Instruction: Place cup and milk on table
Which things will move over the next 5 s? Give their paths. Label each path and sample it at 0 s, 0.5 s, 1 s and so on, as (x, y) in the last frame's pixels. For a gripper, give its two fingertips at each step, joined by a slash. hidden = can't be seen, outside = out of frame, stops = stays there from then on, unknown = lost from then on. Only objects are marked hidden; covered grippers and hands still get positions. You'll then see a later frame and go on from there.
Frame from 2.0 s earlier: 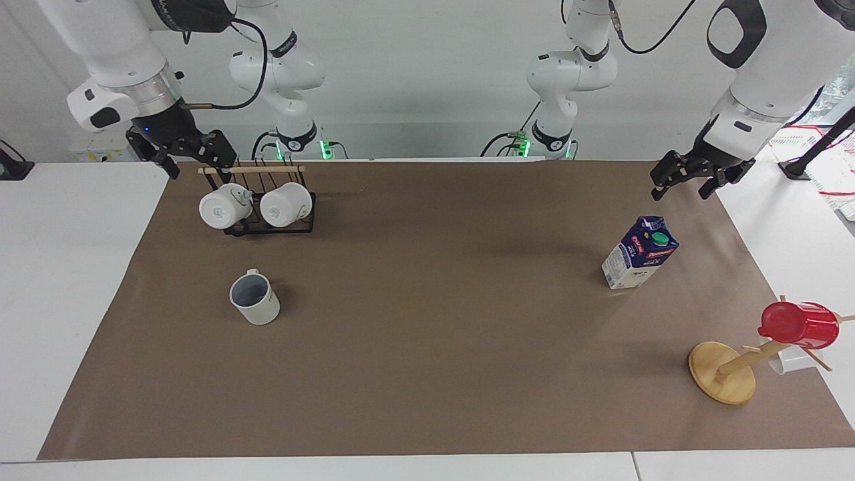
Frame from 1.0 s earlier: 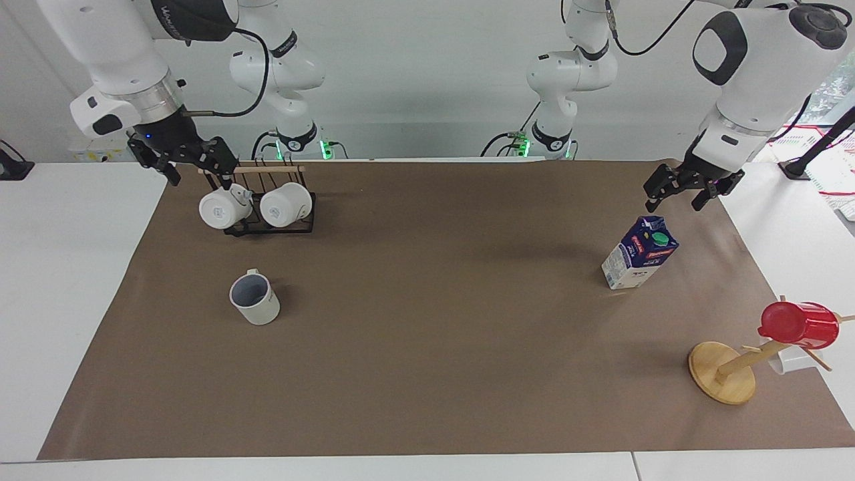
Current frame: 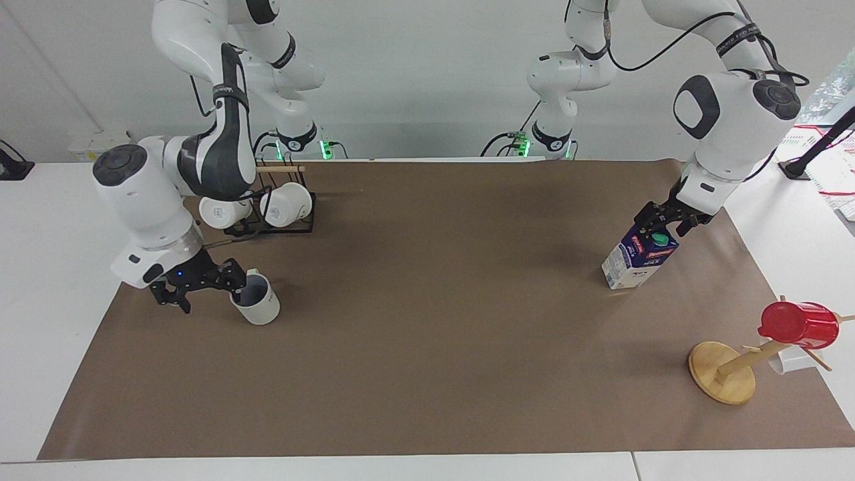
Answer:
white cup with dark interior: (254, 297) (255, 297) (254, 297) (254, 295) (255, 296) (264, 299) (334, 288) (391, 278) (406, 277) stops
blue and white milk carton: (639, 254) (639, 254) (646, 251) (619, 249) (620, 249) (623, 249) (623, 249) (624, 249) (621, 250) (608, 254) (530, 260)
robot's left gripper: (642, 238)/(680, 234) (640, 242)/(672, 238) (656, 235)/(673, 233) (626, 229)/(644, 227) (628, 229)/(646, 227) (630, 229)/(648, 227) (630, 229)/(648, 227) (631, 229)/(649, 227) (634, 229)/(652, 227) (616, 232)/(634, 230) (521, 239)/(539, 235)
robot's right gripper: (189, 308)/(235, 298) (219, 325)/(256, 312) (221, 323)/(250, 313) (214, 314)/(248, 301) (226, 312)/(252, 302) (243, 309)/(245, 308) (312, 297)/(314, 296) (375, 284)/(377, 284) (393, 283)/(395, 282) (373, 286)/(401, 279) (273, 256)/(319, 255)

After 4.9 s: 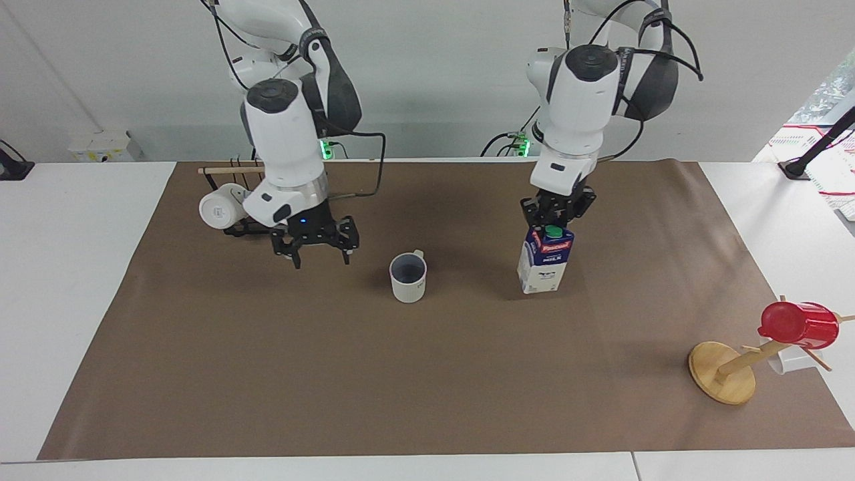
blue and white milk carton: (545, 258) (487, 266) (465, 265) (458, 264) stops
robot's left gripper: (542, 237)/(560, 233) (473, 246)/(490, 242) (454, 245)/(472, 242) (449, 244)/(466, 241) (447, 246)/(464, 242) (445, 247)/(462, 243) (444, 247)/(463, 244) (433, 247)/(472, 239) (472, 227)/(512, 218) (559, 228)/(600, 219) (631, 198)/(674, 195)
robot's right gripper: (299, 265)/(344, 261) (205, 208)/(253, 213) (174, 181)/(222, 188) stops

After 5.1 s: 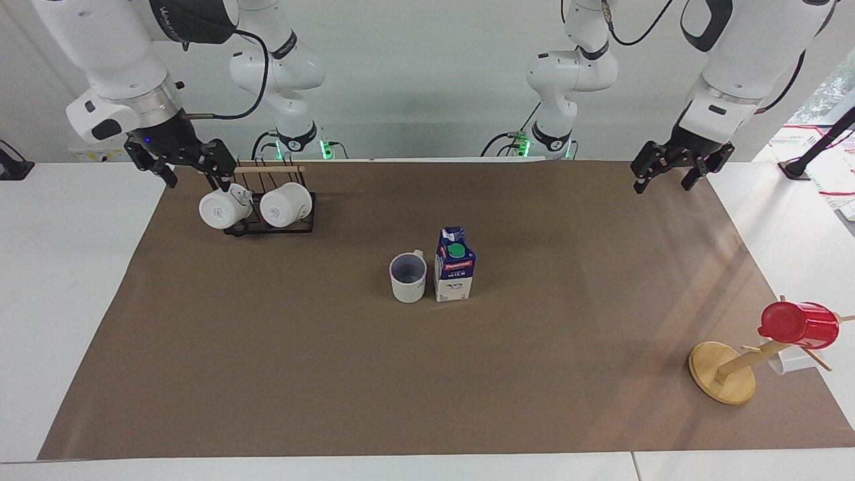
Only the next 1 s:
robot's left gripper: (640, 191)/(685, 187) (664, 183)/(708, 180) (662, 183)/(706, 181)

